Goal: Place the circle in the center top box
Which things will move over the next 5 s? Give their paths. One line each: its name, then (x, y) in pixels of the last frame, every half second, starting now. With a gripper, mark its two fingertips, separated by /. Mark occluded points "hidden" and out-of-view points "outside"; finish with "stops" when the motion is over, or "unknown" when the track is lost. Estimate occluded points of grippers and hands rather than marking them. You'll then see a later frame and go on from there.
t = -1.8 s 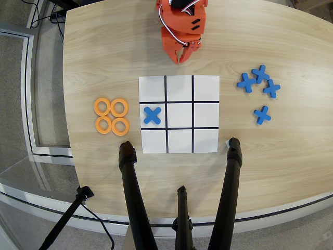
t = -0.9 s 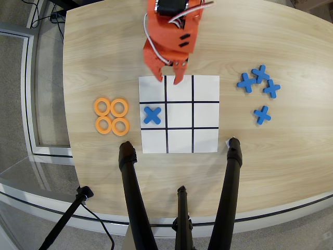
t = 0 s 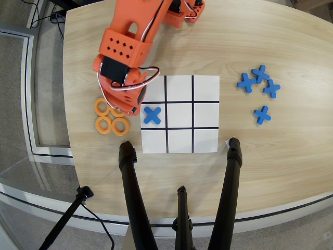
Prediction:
orange ring: (119, 108) (119, 108) (119, 108) (120, 107) (121, 100) hidden hidden hidden hidden hidden (181, 139)
gripper: (126, 107)/(135, 113) (124, 108)/(132, 113) (124, 108)/(133, 113) (126, 106)/(134, 111) (127, 97)/(136, 102) (131, 88)/(138, 92) (127, 85)/(129, 86) (127, 93)/(129, 95) (182, 123)/(184, 124) (196, 140)/(198, 141) (189, 142)/(191, 143)

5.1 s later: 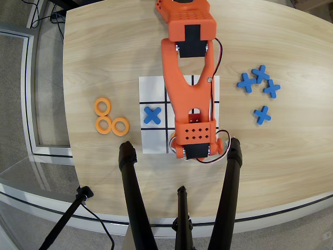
gripper: (188, 142)/(190, 143) (187, 144)/(189, 145) (184, 146)/(194, 150) (181, 124)/(195, 128) (184, 76)/(197, 77) (181, 70)/(189, 70) (181, 62)/(181, 62) (181, 62)/(181, 62) (181, 62)/(181, 62) (178, 62)/(178, 62) (128, 18)/(128, 18)

